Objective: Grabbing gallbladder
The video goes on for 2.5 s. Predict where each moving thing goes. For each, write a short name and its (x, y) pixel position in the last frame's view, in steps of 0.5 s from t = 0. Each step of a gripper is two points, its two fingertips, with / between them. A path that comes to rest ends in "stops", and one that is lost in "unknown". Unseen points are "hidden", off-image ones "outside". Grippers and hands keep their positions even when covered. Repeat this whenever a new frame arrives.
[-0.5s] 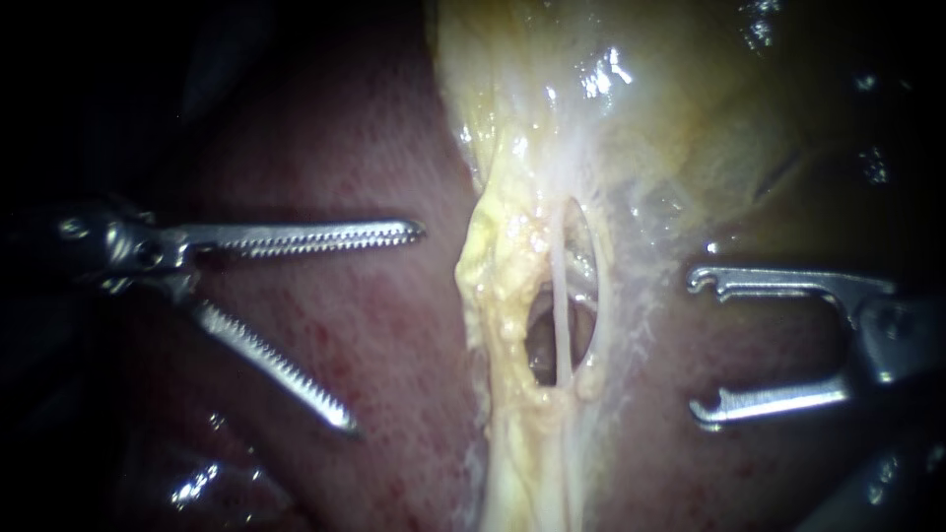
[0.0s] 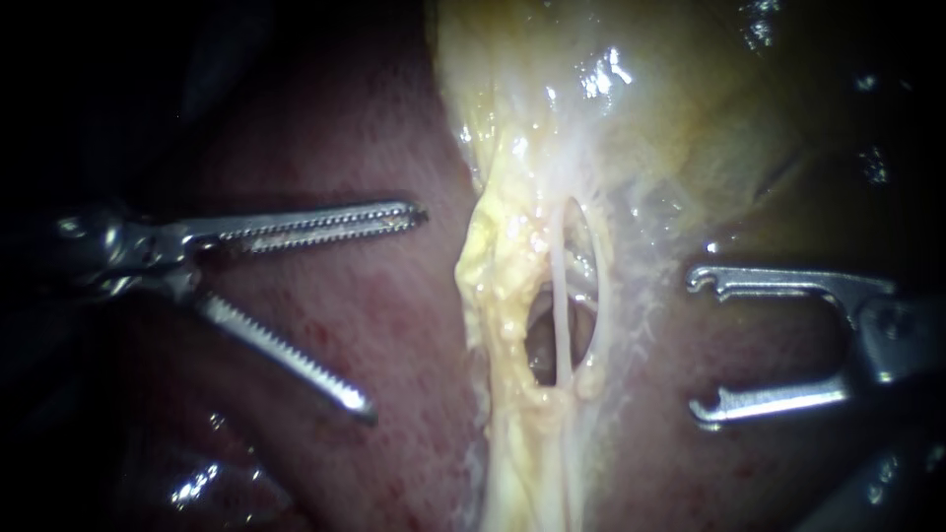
left gripper: (426, 216)/(374, 420) (426, 201)/(405, 372) (474, 204)/(468, 310) (522, 207)/(531, 247) (513, 217)/(519, 233) (510, 217)/(516, 232)

